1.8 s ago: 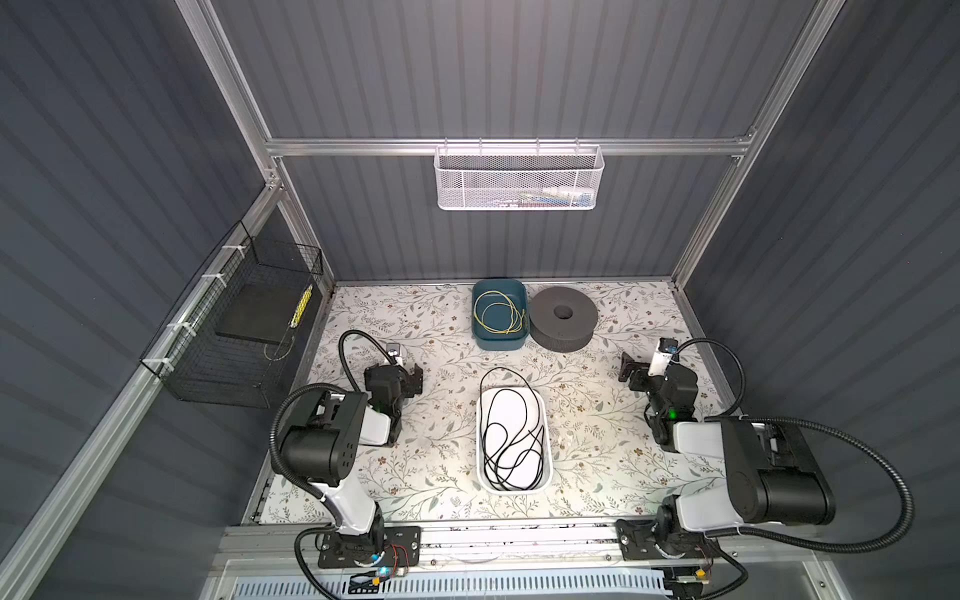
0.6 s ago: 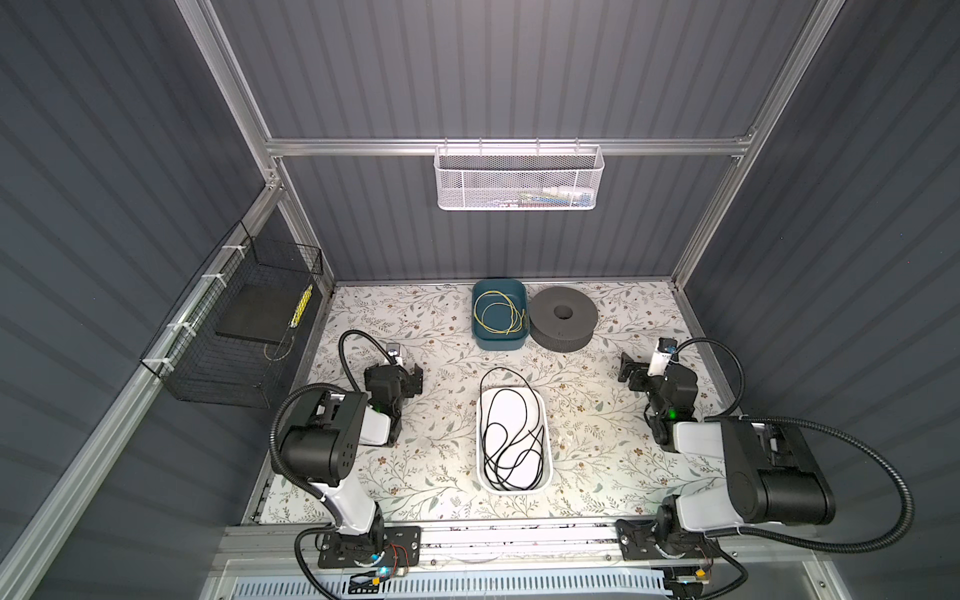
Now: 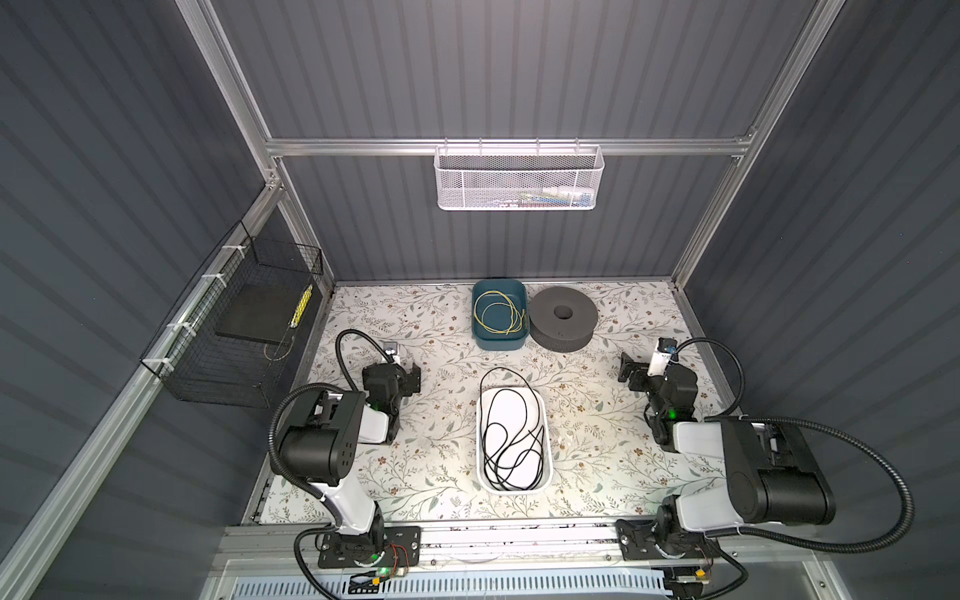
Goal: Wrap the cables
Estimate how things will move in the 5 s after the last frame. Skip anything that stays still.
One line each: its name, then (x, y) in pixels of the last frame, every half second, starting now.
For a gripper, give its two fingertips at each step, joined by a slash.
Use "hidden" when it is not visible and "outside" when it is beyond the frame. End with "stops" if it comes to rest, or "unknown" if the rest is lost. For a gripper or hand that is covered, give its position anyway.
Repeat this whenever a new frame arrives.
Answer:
robot's left gripper: (378, 365)/(413, 365) (378, 364)/(412, 364) (364, 336)/(403, 333) (347, 327)/(384, 310) (395, 385)/(419, 370) (412, 405)/(428, 391) (442, 422)/(456, 415) (470, 429)/(491, 427) (475, 432)/(487, 432) (476, 432)/(482, 432) (474, 427)/(475, 427)
robot's right gripper: (625, 353)/(660, 355) (625, 353)/(660, 355) (620, 323)/(659, 322) (640, 321)/(673, 331) (612, 380)/(632, 387) (575, 417)/(587, 418) (573, 412)/(589, 413) (579, 408)/(596, 409) (593, 410)/(610, 413) (597, 408)/(614, 411) (601, 406)/(618, 409)

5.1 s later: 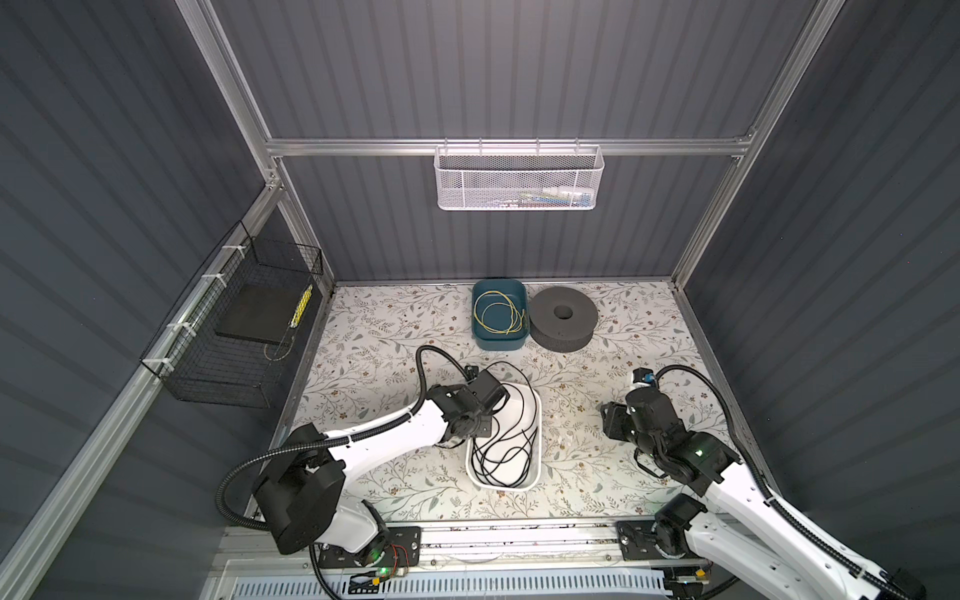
white plastic tray: (506, 435) (461, 366) (437, 326) (441, 321) (440, 313) stops
black cable: (504, 433) (461, 365) (437, 325) (444, 319) (443, 312) stops
robot's left gripper: (472, 421)/(474, 421) (432, 353)/(434, 354) (400, 313)/(402, 313) (418, 313)/(420, 313) (416, 309)/(417, 309) (421, 307)/(424, 307) (411, 305)/(435, 301) (388, 290)/(421, 283) (386, 388)/(412, 371) (403, 387)/(417, 369) (408, 379)/(421, 360)
robot's right gripper: (601, 406)/(618, 409) (593, 401)/(610, 403) (587, 391)/(603, 393) (583, 392)/(599, 395) (580, 395)/(596, 398) (578, 394)/(594, 397) (578, 388)/(595, 391) (582, 367)/(609, 372) (587, 332)/(601, 347) (581, 326)/(587, 339) (580, 321)/(581, 323)

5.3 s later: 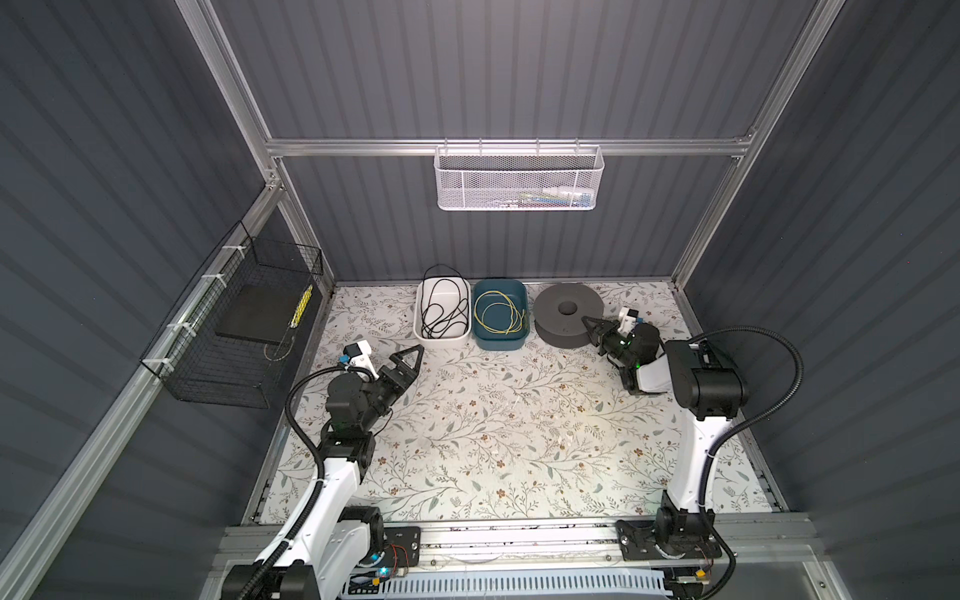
dark gray spool: (569, 315) (578, 330) (578, 348) (537, 371) (496, 394) (475, 407) (467, 413) stops
robot's left gripper: (408, 365)/(422, 348) (404, 360)/(419, 345) (400, 363)/(415, 348) (401, 369)/(417, 352) (389, 356)/(412, 342) (394, 350)/(415, 336) (395, 349)/(416, 334) (389, 329)/(416, 315) (399, 309)/(421, 301) (427, 305)/(449, 304) (441, 319)/(462, 320)
robot's right gripper: (585, 318)/(585, 318) (601, 325)/(601, 325) (607, 361)/(607, 361) (575, 394)/(575, 394) (513, 397)/(513, 397) (487, 411)/(487, 412) (490, 410)/(493, 418) (521, 396)/(526, 406) (557, 378)/(572, 385) (572, 387)/(595, 392) (572, 389)/(597, 395)

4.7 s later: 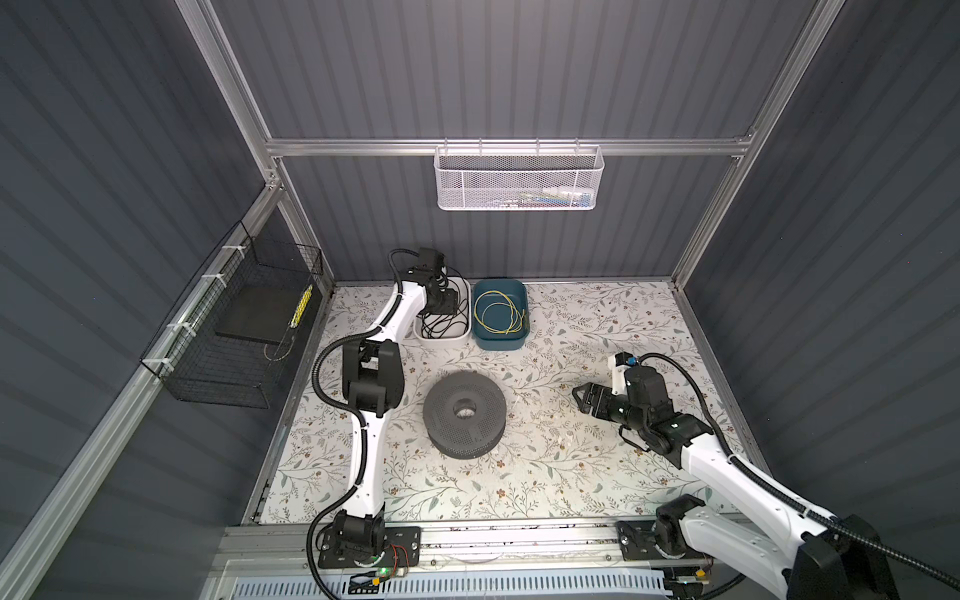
black cable: (444, 307) (444, 307) (444, 307) (444, 307) (444, 307) (444, 307) (444, 307) (444, 306) (443, 303) (442, 293) (445, 265)
robot's left gripper: (435, 308)/(456, 308) (440, 320)/(461, 322) (448, 321)/(453, 322) (446, 308)/(447, 308) (441, 276)/(441, 276) (427, 260)/(449, 263) (439, 316)/(463, 323) (437, 322)/(457, 327) (439, 322)/(441, 322) (435, 291)/(436, 291) (441, 240)/(442, 241)

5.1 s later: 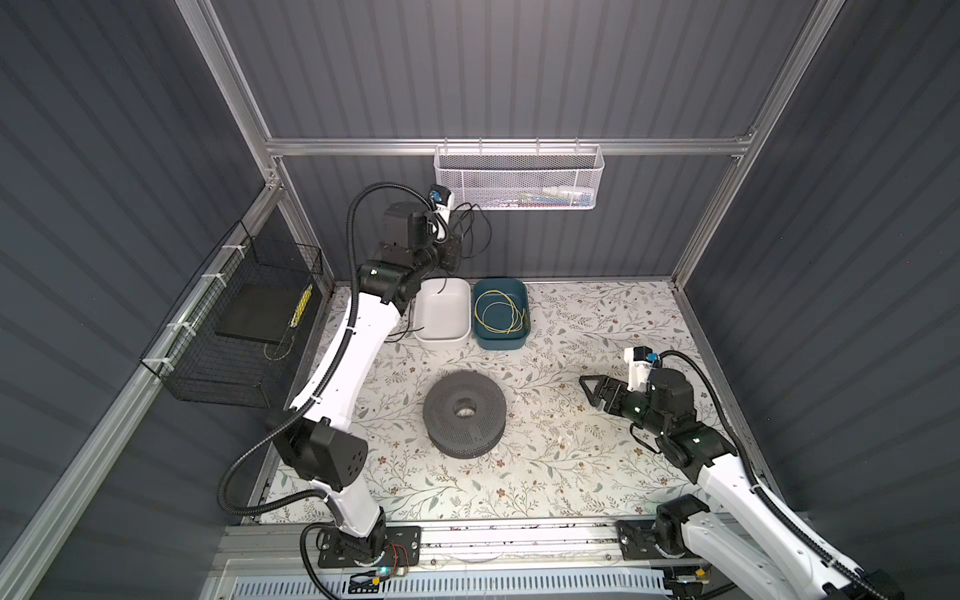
black cable: (446, 259) (522, 309) (531, 400) (540, 423) (540, 423) (540, 423) (538, 421) (537, 418) (537, 416) (545, 420) (565, 424)
robot's left gripper: (453, 234)/(455, 234) (560, 313)/(562, 315) (561, 411)/(573, 423) (475, 323)/(508, 329) (472, 333)/(492, 330) (480, 330)/(490, 328) (486, 326)/(486, 326) (484, 300)/(484, 300) (496, 271)/(496, 271) (568, 300)/(568, 301) (629, 387)/(629, 387)
robot's right gripper: (582, 378)/(604, 383) (612, 365)/(637, 375) (623, 369)/(649, 384) (614, 369)/(637, 382) (607, 369)/(629, 382) (604, 370)/(625, 383) (606, 370)/(627, 382) (606, 369)/(627, 381) (605, 370)/(625, 381) (606, 371)/(626, 383) (637, 372)/(660, 393)

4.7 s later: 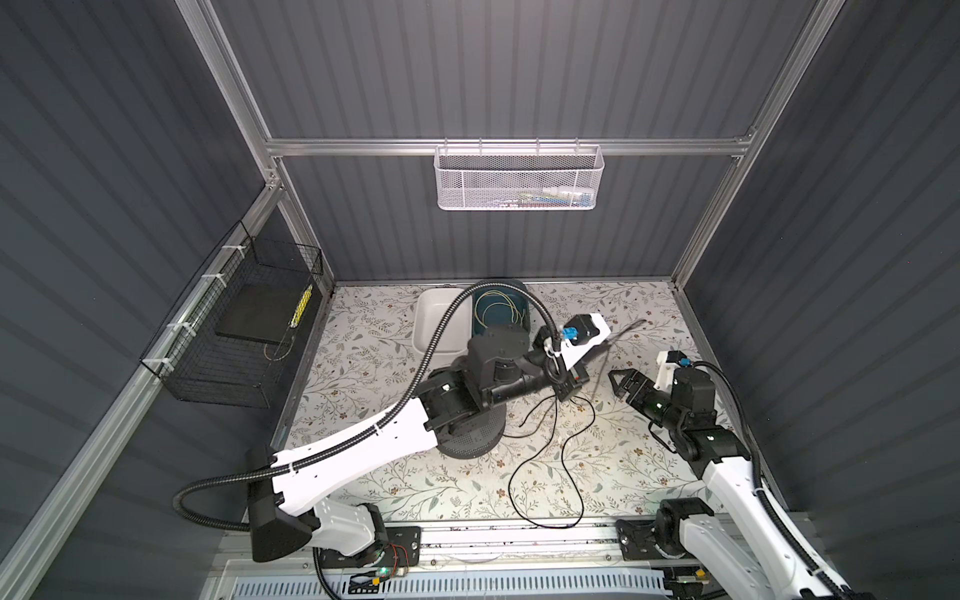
white plastic tray: (442, 322) (442, 322) (443, 322) (444, 321) (458, 316) (459, 313) stops
black cable: (558, 423) (569, 425) (576, 426) (574, 426) (574, 426) (574, 426) (574, 426) (574, 426) (574, 426) (576, 413) (584, 390)
robot's left gripper: (607, 344)/(607, 345) (621, 384)/(636, 404) (505, 308)/(534, 318) (411, 361)/(441, 355) (429, 348)/(455, 343) (440, 342)/(465, 335) (459, 336)/(482, 329) (503, 357)/(526, 361) (520, 386)/(540, 392) (514, 380)/(533, 387) (521, 376)/(548, 387)
robot's right gripper: (612, 372)/(634, 386) (652, 373)/(675, 398) (648, 372)/(669, 395) (642, 373)/(663, 396) (641, 371)/(662, 393) (639, 372)/(660, 393) (641, 368)/(663, 389) (605, 404)/(616, 411) (600, 400)/(606, 403) (619, 345)/(619, 345) (667, 249)/(668, 249)

